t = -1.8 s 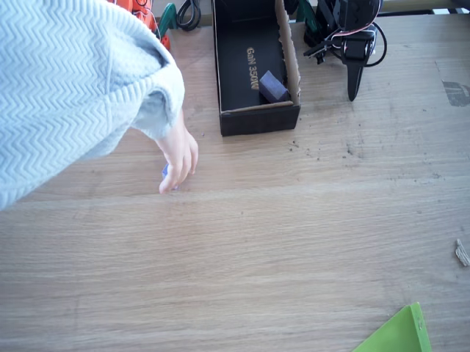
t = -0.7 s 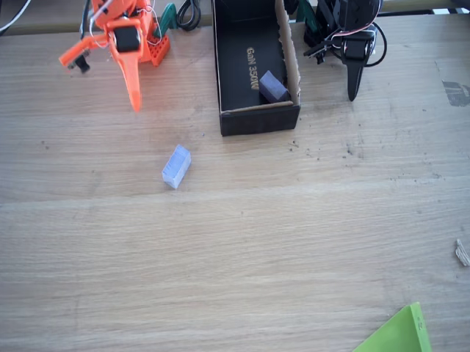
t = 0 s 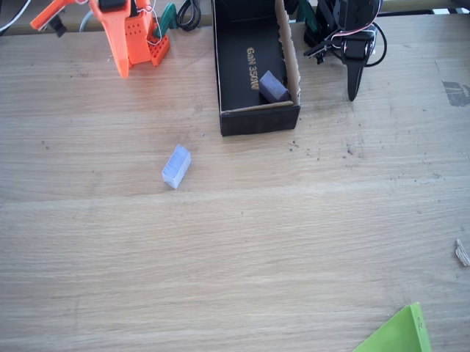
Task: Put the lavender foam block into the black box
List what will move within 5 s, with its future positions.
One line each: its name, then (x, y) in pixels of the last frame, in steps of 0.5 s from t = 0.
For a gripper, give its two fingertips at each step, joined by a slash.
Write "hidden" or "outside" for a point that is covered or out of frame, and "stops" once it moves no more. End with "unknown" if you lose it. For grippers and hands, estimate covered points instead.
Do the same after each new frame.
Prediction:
left gripper: (124, 75)/(125, 78) (129, 82)/(130, 85) (144, 86)/(145, 89) (167, 86)/(168, 89) (175, 91)/(177, 94) (173, 100)/(177, 103) (172, 108)/(176, 111) (171, 117)/(181, 123) (171, 120)/(194, 134) (167, 124)/(194, 144) (166, 130)/(191, 154)

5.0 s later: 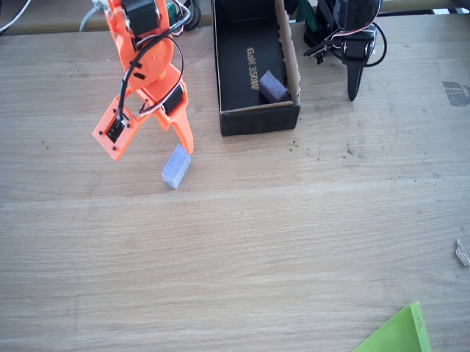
lavender foam block: (176, 166) (176, 166) (176, 166) (174, 165) (173, 157) (168, 109) (194, 64) (245, 36) (253, 29) (236, 70) (236, 70)
left gripper: (166, 130)/(191, 154) (168, 140)/(190, 163) (168, 148)/(191, 171) (166, 154)/(185, 169) (166, 148)/(182, 159) (162, 101)/(177, 111) (188, 58)/(203, 64) (236, 34)/(253, 33) (245, 29)/(261, 26) (245, 31)/(280, 18) (207, 55)/(231, 48)

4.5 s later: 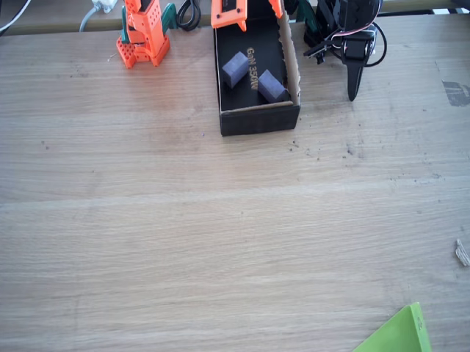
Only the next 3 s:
left gripper: (245, 31)/(280, 18) (207, 55)/(231, 48) (169, 80)/(181, 78) (131, 104)/(132, 108) (133, 108)/(134, 112) (136, 107)/(137, 111) (137, 108)/(138, 111)

